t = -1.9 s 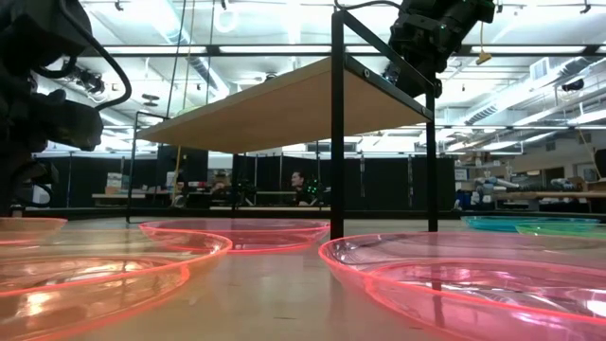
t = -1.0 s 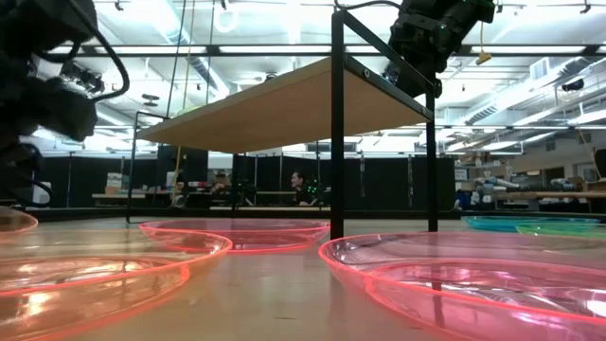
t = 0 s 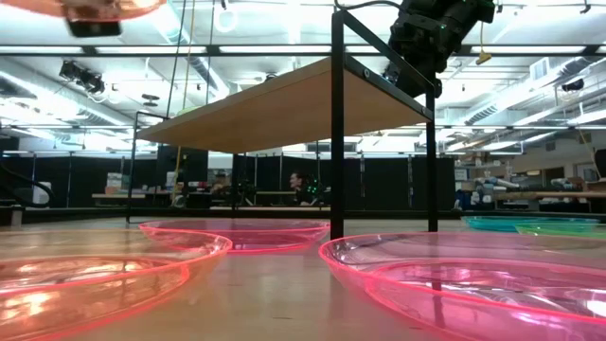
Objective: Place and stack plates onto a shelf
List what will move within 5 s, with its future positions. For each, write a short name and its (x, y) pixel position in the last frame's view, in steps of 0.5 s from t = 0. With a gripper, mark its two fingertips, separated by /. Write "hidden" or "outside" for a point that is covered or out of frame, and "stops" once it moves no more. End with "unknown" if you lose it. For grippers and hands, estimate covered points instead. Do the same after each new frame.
translucent orange plate: (83, 2) (171, 29) (215, 71) (226, 99) (229, 110) stops
robot's left gripper: (94, 21)/(94, 21) (169, 45)/(169, 45) (189, 72)/(189, 72) (202, 98)/(202, 98) (205, 114)/(206, 113) (204, 114)/(206, 113) (200, 116)/(210, 111) (199, 117)/(211, 110) (199, 116)/(211, 108) (195, 77)/(204, 65) (190, 43)/(193, 27)
robot's right gripper: (394, 93)/(396, 102) (394, 93)/(396, 102) (394, 93)/(396, 102) (394, 93)/(396, 102) (394, 93)/(396, 102) (394, 93)/(396, 102) (394, 93)/(396, 102) (394, 93)/(396, 102) (394, 93)/(396, 102) (395, 94)/(397, 103) (434, 113)/(433, 119)

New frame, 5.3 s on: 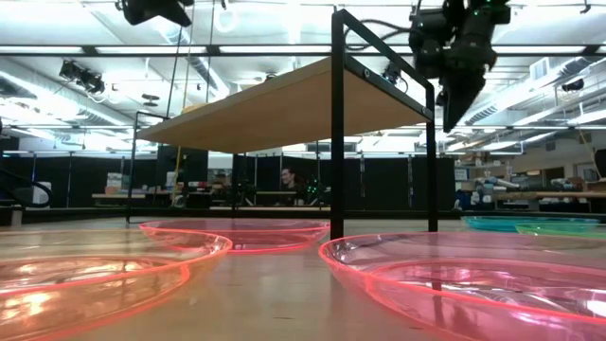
translucent blue plate: (529, 224) (529, 224) (529, 224) (529, 224) (520, 222) (510, 219) (501, 217) (493, 215) (478, 207) (440, 173) (407, 125)
robot's right gripper: (449, 127)/(446, 133) (475, 168)/(472, 172) (469, 196)/(465, 197) (470, 210)/(466, 210) (477, 219)/(474, 220) (481, 226)/(477, 227) (480, 226)/(479, 227) (474, 220)/(474, 220) (459, 196)/(459, 196) (431, 155)/(431, 155) (401, 103)/(401, 103)

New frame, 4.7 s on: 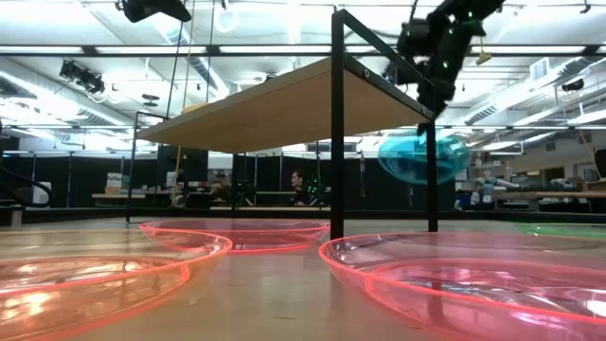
translucent blue plate: (424, 159) (395, 103) (366, 46) (351, 29) (339, 21) (332, 34) (329, 54) (329, 67) (330, 77) stops
robot's right gripper: (418, 135)/(418, 135) (390, 83)/(390, 83) (368, 51)/(368, 51) (357, 18)/(357, 18) (348, 32)/(348, 33) (343, 56)/(343, 57) (344, 76)/(344, 76) (345, 80)/(345, 81) (345, 79)/(345, 82) (344, 75)/(345, 85) (344, 73)/(346, 87)

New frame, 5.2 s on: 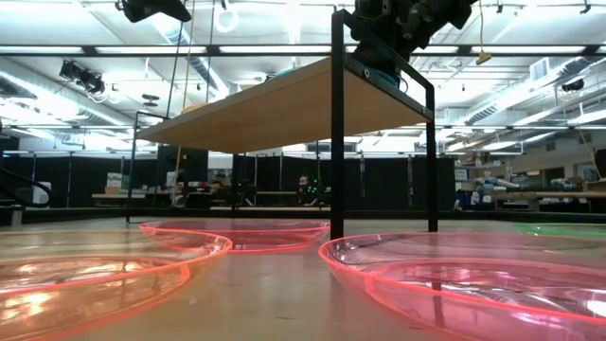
translucent pink plate: (236, 235) (236, 235) (236, 235) (236, 235) (240, 235) (246, 235) (246, 235) (246, 235) (246, 234) (244, 224) (238, 204)
translucent orange plate: (76, 279) (76, 279) (76, 279) (76, 279) (76, 279) (76, 279) (76, 279) (76, 279) (76, 279) (62, 279) (33, 279)
robot's left gripper: (189, 20)/outside (176, 14)/outside (149, 65)/(152, 44) (138, 131)/(146, 122) (118, 190)/(130, 192) (120, 237)/(134, 228) (147, 213)/(162, 198) (161, 238)/(179, 223) (163, 237)/(181, 221) (167, 233)/(171, 230) (170, 231)/(170, 230)
robot's right gripper: (344, 73)/(346, 87) (381, 50)/(380, 66) (458, 18)/(451, 39) (515, 60)/(502, 81) (523, 39)/(506, 64) stops

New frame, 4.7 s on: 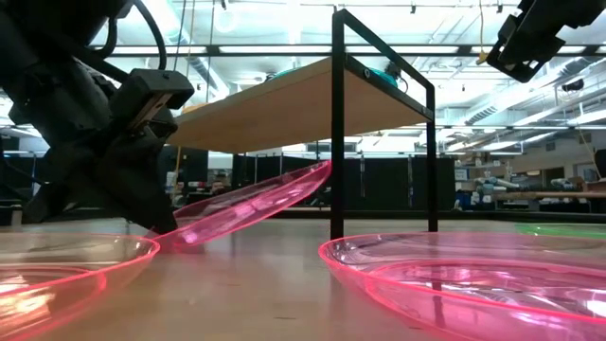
translucent pink plate: (241, 207) (237, 202) (215, 187) (185, 99) (155, 11) (187, 15) (210, 44) (233, 73) (239, 92) (238, 92) (235, 101)
robot's left gripper: (169, 231)/(170, 230) (169, 218)/(169, 218) (150, 184)/(150, 184) (97, 123)/(97, 123) (97, 27)/(97, 26) (155, 23)/(155, 23) (193, 62)/(193, 61) (194, 89)/(195, 88) (188, 104)/(189, 103) (189, 104)/(190, 104) (184, 110)/(186, 108)

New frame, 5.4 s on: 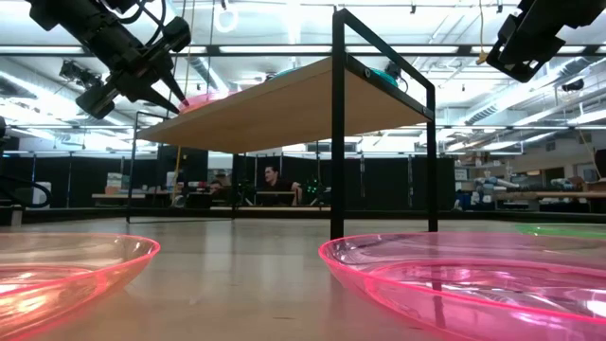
robot's left gripper: (182, 113)/(189, 106) (191, 104)/(198, 96) (187, 85)/(193, 76) (171, 62)/(176, 51) (164, 48)/(167, 35) (168, 65)/(171, 52) stops
robot's right gripper: (522, 36)/(504, 61) (522, 36)/(504, 61) (527, 37)/(509, 63) (546, 59)/(527, 82) (563, 123)/(546, 136) (581, 183)/(566, 193) (573, 207)/(560, 216) (587, 221)/(573, 232) (591, 231)/(579, 239) (589, 236)/(587, 237) (595, 236)/(595, 237)

